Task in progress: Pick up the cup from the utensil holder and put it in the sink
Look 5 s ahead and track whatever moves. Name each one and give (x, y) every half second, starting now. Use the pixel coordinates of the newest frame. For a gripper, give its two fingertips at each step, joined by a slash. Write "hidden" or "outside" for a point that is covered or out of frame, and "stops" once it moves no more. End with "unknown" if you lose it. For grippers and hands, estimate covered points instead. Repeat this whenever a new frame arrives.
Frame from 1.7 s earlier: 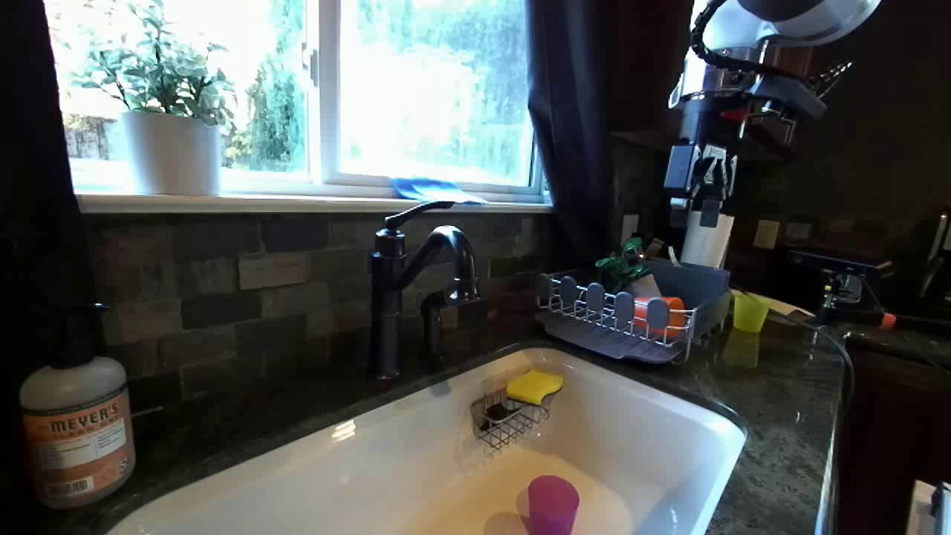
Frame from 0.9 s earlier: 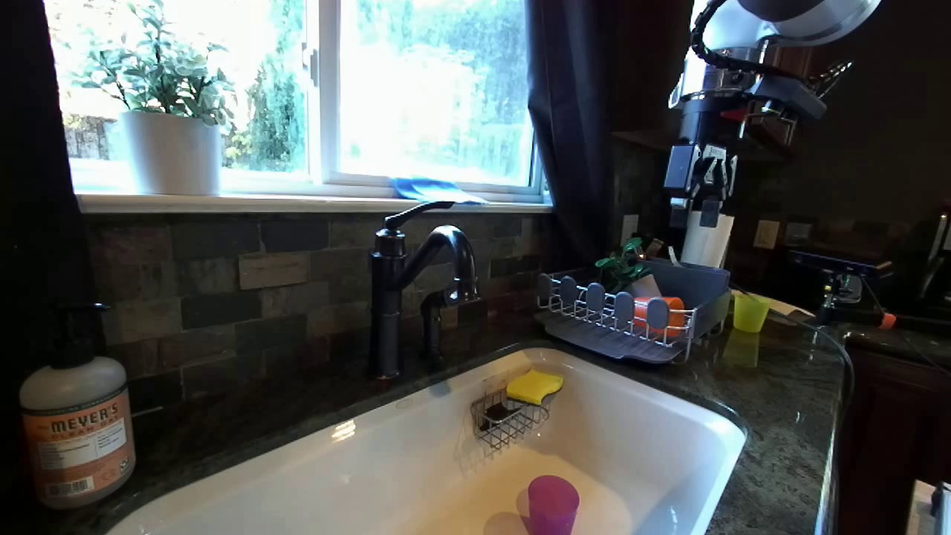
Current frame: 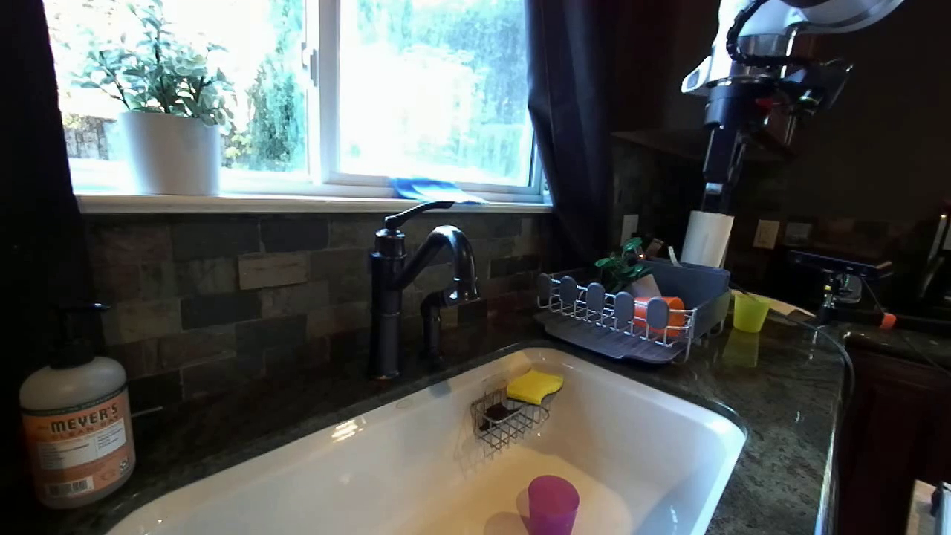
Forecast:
gripper: (719, 212)/(712, 214) (745, 194)/(756, 196) (765, 215)/(792, 222) (776, 244)/(826, 245) (755, 235)/(803, 241) (706, 226)/(748, 244) (666, 236)/(695, 262) (654, 239)/(682, 267) (652, 267)/(682, 294) (656, 281)/(688, 307) (657, 287)/(678, 305)

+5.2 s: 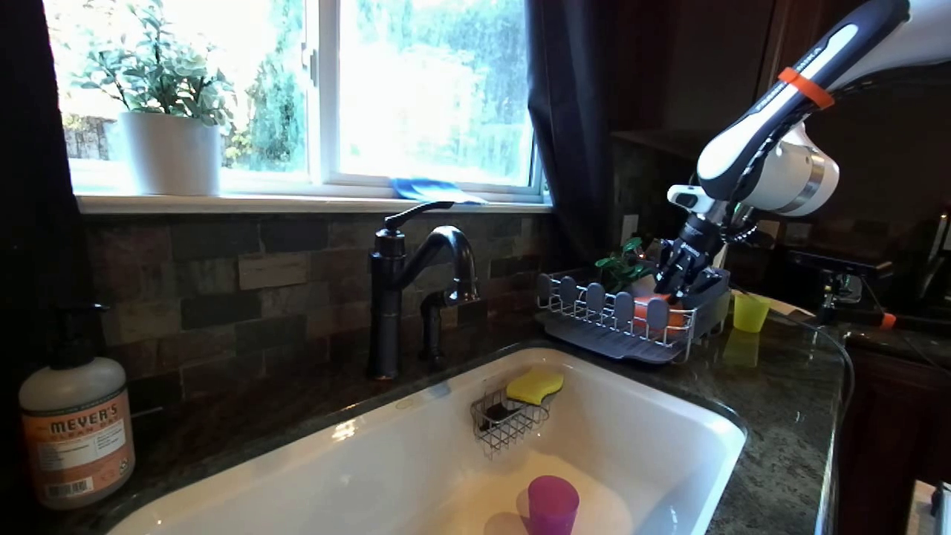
orange plastic cup: (658, 312) (649, 287) (622, 256) (620, 312) (618, 369) (625, 387) (633, 405) (628, 425) (606, 451) (598, 480) (599, 498)
gripper: (657, 292)/(670, 304) (647, 271)/(648, 273) (614, 225)/(616, 227) (561, 262)/(563, 263) (603, 347)/(606, 348) (613, 365)/(615, 366) (613, 391)/(616, 392) (606, 399)/(608, 400) (583, 430)/(586, 431) (575, 448)/(589, 456) (552, 417)/(591, 438)

